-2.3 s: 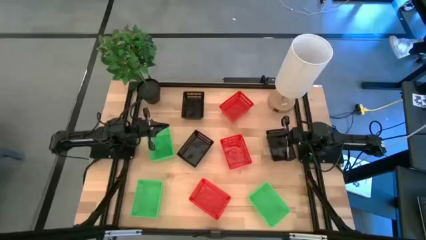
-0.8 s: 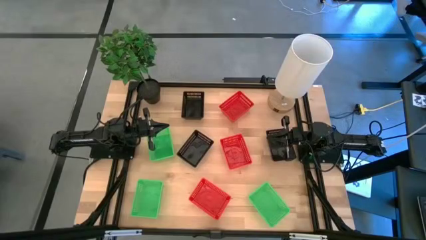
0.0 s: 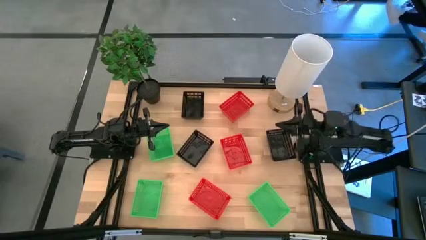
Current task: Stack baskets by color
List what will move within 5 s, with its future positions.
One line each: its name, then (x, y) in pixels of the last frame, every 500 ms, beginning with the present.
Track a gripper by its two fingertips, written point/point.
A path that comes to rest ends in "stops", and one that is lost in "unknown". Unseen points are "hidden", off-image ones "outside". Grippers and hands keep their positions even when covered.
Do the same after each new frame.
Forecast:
robot's right gripper: (275, 124)/(275, 124) (271, 124)/(271, 124) (264, 131)/(265, 129) (261, 136)/(261, 135) (261, 137)/(261, 136) (255, 137)/(257, 133) (251, 139)/(254, 136) (243, 146)/(247, 143) (243, 143)/(247, 140) (243, 143)/(246, 140) (236, 144)/(237, 143)

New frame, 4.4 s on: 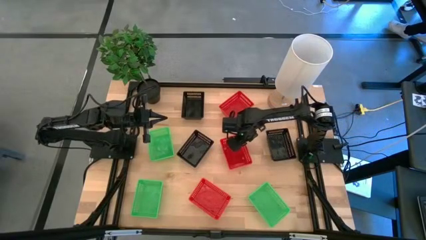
red plastic basket: (236, 151) (236, 153) (225, 139) (216, 122) (219, 108) (227, 103) (231, 103) (235, 104) (236, 105) (237, 107) (234, 107)
robot's right gripper: (243, 143)/(247, 140) (238, 145)/(240, 142) (226, 137)/(226, 137) (225, 112)/(225, 112) (230, 106)/(230, 106) (245, 101)/(245, 101) (247, 98)/(247, 98) (248, 101)/(248, 102) (246, 100)/(250, 102) (247, 104)/(249, 105) (245, 101)/(245, 101)

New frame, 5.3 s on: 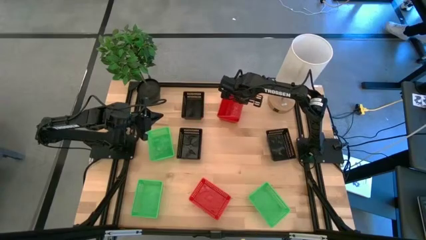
red plastic basket: (231, 107) (230, 107) (230, 107) (231, 107) (231, 107) (231, 107) (231, 107) (230, 105) (226, 101) (224, 99) (225, 97)

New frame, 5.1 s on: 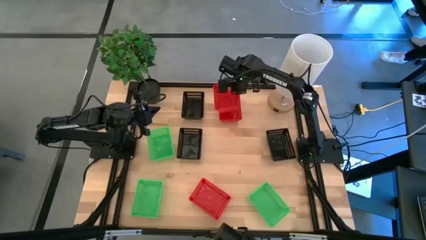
red plastic basket: (226, 97) (226, 100) (226, 104) stops
robot's left gripper: (160, 107)/(160, 107) (160, 107)/(160, 107) (160, 107)/(160, 107) (160, 107)/(160, 107) (161, 110)/(161, 110) (164, 136)/(164, 136) (155, 150)/(155, 150) (151, 158)/(151, 158) stops
robot's right gripper: (235, 94)/(236, 94) (235, 100)/(235, 100) (233, 100)/(236, 100) (231, 92)/(235, 92) (222, 111)/(224, 108) (225, 149)/(225, 144) (221, 170)/(222, 166) (218, 180)/(220, 176) (213, 187)/(215, 183) stops

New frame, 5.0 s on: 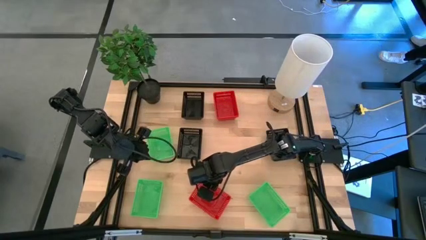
red plastic basket: (210, 199) (210, 199) (210, 199) (212, 183) (214, 168) (215, 145) (216, 113) (220, 97) (224, 95) (223, 96) (224, 99)
robot's left gripper: (150, 159)/(150, 159) (150, 159)/(150, 159) (150, 159)/(150, 159) (151, 159)/(151, 159) (153, 156)/(152, 156) (156, 149)/(156, 149) (159, 140)/(159, 140) (161, 127)/(161, 127) stops
robot's right gripper: (211, 186)/(214, 182) (210, 187)/(211, 183) (208, 187)/(208, 185) (207, 179)/(207, 179) (217, 155)/(217, 155) (218, 130)/(218, 130) (222, 101)/(222, 101) (228, 82)/(228, 82) (231, 86)/(231, 86) (229, 91)/(229, 91) (229, 92)/(231, 92)

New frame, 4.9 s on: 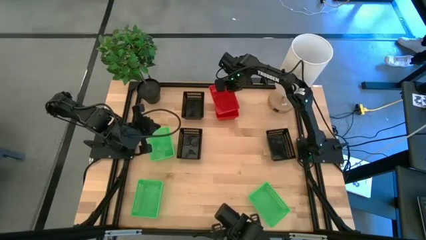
robot's left gripper: (161, 126)/(161, 126) (161, 126)/(161, 126) (161, 126)/(161, 126) (161, 127)/(161, 127) (161, 127)/(161, 127) (161, 127)/(161, 127) (161, 126)/(161, 126) (161, 128)/(161, 128) (159, 140)/(159, 140) stops
robot's right gripper: (229, 92)/(231, 92) (228, 95)/(228, 95) (227, 96)/(229, 95) (228, 92)/(230, 92) (214, 89)/(217, 88) (210, 86)/(210, 86) (216, 93)/(216, 93) (209, 96)/(209, 96) (203, 136)/(203, 136) (201, 144)/(200, 138) (202, 159)/(200, 153)

